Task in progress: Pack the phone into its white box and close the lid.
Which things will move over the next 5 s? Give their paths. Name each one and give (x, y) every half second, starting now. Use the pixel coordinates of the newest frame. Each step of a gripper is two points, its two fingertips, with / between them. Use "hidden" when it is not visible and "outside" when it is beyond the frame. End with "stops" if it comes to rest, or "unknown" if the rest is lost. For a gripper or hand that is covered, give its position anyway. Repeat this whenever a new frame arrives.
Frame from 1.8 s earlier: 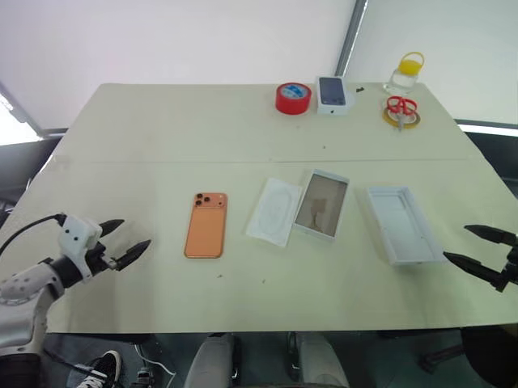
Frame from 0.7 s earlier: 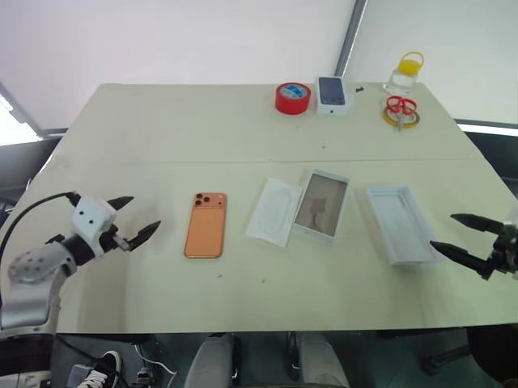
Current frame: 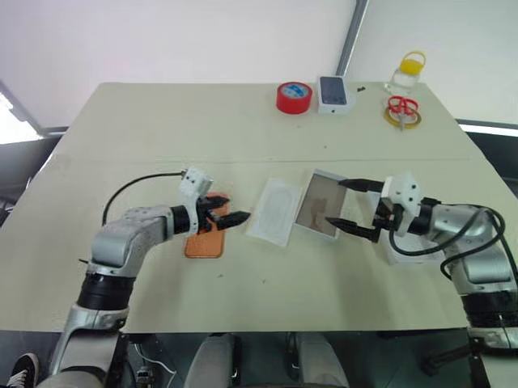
white insert tray: (274, 212) (277, 212) (280, 212) (270, 191) (272, 171) (280, 172) (283, 187) (287, 196) (290, 205) stops
white box base with brown interior: (321, 205) (325, 207) (329, 208) (329, 208) (306, 210) (290, 211) stops
left gripper: (230, 199)/(251, 213) (246, 210)/(258, 216) (262, 221)/(265, 218) (254, 204)/(257, 203) (257, 187)/(259, 185) (264, 189)/(266, 188) (267, 202)/(269, 201) (271, 212)/(273, 210) (273, 214)/(280, 210) (254, 201)/(266, 201) (229, 194)/(243, 202)
right gripper: (338, 183)/(325, 217) (342, 184)/(329, 218) (347, 186)/(333, 219) (327, 220)/(322, 241) (302, 238)/(300, 246) (287, 235)/(285, 246) (310, 217)/(306, 241) (338, 204)/(329, 229) (340, 198)/(331, 223) (327, 195)/(322, 207) (294, 210)/(293, 213)

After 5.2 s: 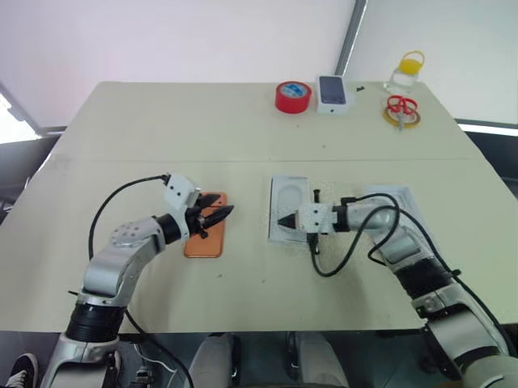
orange phone: (206, 226) (206, 226) (205, 226) (203, 226) (202, 226) (206, 221) (202, 221) (206, 221) (205, 210) (204, 200) (204, 194)
left gripper: (221, 195)/(234, 206) (222, 192)/(236, 202) (207, 203)/(217, 209) (192, 215)/(199, 216) (183, 226)/(189, 221) (204, 225)/(211, 219) (206, 226)/(210, 223) (210, 226)/(214, 223) (208, 215)/(212, 213) (207, 205)/(211, 202) (207, 199)/(211, 196)
right gripper: (278, 221)/(278, 223) (278, 214)/(278, 217) (257, 217)/(257, 220) (237, 221)/(237, 223) (219, 224)/(219, 226) (224, 222)/(224, 225) (222, 222)/(222, 225) (225, 220)/(225, 222) (246, 226)/(246, 233) (267, 232)/(268, 244) (279, 236)/(279, 248)

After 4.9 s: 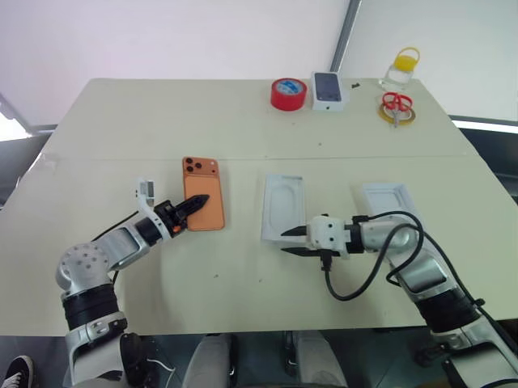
orange phone: (203, 194) (208, 195) (222, 170) (237, 187) (248, 195) (246, 198) (242, 199) (243, 200) (246, 200) (250, 200) (308, 209)
white insert tray: (283, 207) (279, 208) (254, 196) (249, 199) (248, 200) (246, 200) (243, 200) (243, 201) (246, 201) (250, 201) (309, 209)
white box base with brown interior: (283, 209) (279, 210) (254, 199) (249, 202) (248, 202) (246, 202) (243, 202) (243, 203) (246, 203) (250, 203) (309, 211)
white box lid with orange phone picture: (398, 222) (398, 222) (398, 222) (398, 222) (398, 222) (398, 222) (398, 222) (398, 222) (403, 224) (404, 224) (415, 230)
left gripper: (206, 199)/(210, 196) (211, 199)/(215, 196) (226, 175)/(229, 171) (239, 193)/(243, 190) (251, 199)/(261, 191) (251, 203)/(263, 198) (248, 209)/(256, 206) (238, 199)/(244, 195) (210, 193)/(213, 190) (215, 197)/(218, 195) (285, 211)/(287, 209)
right gripper: (280, 235)/(280, 249) (277, 239)/(276, 243) (248, 226)/(248, 228) (267, 211)/(263, 243) (288, 198)/(280, 233) (290, 194)/(282, 228) (288, 193)/(279, 226) (286, 194)/(278, 226) (287, 195)/(284, 205) (275, 202)/(274, 204) (329, 207)/(329, 209)

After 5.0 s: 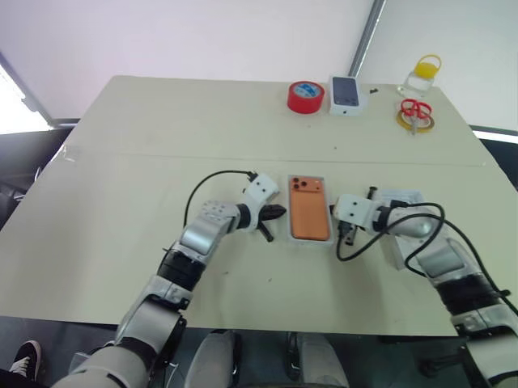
orange phone: (308, 209) (326, 211) (325, 211) (321, 210) (319, 209) stops
white insert tray: (309, 209) (327, 212) (326, 212) (322, 211) (320, 210) (320, 210) (320, 210) (320, 210) (317, 210) (316, 209) hidden
white box base with brown interior: (309, 211) (327, 213) (326, 213) (322, 212) (320, 212) stops
white box lid with orange phone picture: (415, 230) (415, 230) (413, 229) (408, 226) (406, 225) (400, 224) (394, 215) (377, 176) (299, 163) (279, 188) (297, 204)
left gripper: (285, 211)/(287, 209) (302, 214)/(304, 213) (295, 212)/(298, 214) (263, 198)/(273, 219) (245, 199)/(253, 231) (239, 203)/(246, 237) (237, 198)/(247, 232) (239, 186)/(249, 217) (242, 183)/(245, 191) (255, 193)/(256, 194) (286, 201)/(288, 202)
right gripper: (329, 207)/(329, 209) (346, 209)/(346, 212) (349, 215)/(348, 217) (360, 232)/(357, 231) (365, 237)/(358, 234) (373, 235)/(366, 232) (373, 225)/(370, 223) (353, 185)/(349, 183) (288, 174)/(285, 171) (271, 189)/(268, 187) (314, 195)/(309, 191)

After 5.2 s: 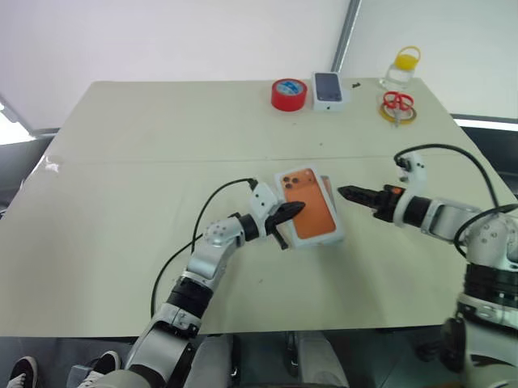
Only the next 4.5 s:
white box lid with orange phone picture: (309, 207) (311, 210) (316, 210) (325, 206) (323, 207) (322, 208) (322, 209) stops
left gripper: (303, 203)/(306, 205) (270, 197)/(273, 199) (287, 203)/(288, 205) (296, 196)/(299, 197) (295, 196)/(297, 198) (294, 199)/(296, 201) (295, 200)/(297, 201) (285, 195)/(294, 203) (273, 189)/(291, 206) (253, 180)/(274, 202)
right gripper: (343, 194)/(338, 189) (342, 188)/(338, 186) (337, 199)/(334, 196) (347, 197)/(346, 195) (345, 196)/(343, 193) (343, 194)/(341, 191) (342, 193)/(341, 191) (343, 190)/(333, 196) (343, 188)/(324, 205) (342, 187)/(321, 209)

